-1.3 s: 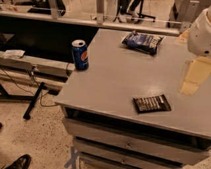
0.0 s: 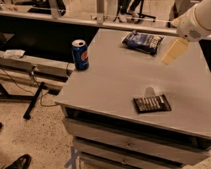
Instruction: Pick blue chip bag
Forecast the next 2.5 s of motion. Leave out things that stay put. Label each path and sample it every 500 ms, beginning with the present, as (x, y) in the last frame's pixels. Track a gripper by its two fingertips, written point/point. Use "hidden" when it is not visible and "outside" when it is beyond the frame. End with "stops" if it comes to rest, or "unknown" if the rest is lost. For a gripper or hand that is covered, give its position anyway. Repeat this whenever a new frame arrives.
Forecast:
robot gripper: (165, 63)/(171, 23) (158, 61)/(169, 23) (148, 58)/(164, 27) (141, 53)/(158, 30) (142, 49)/(153, 33) (142, 45)/(148, 35)

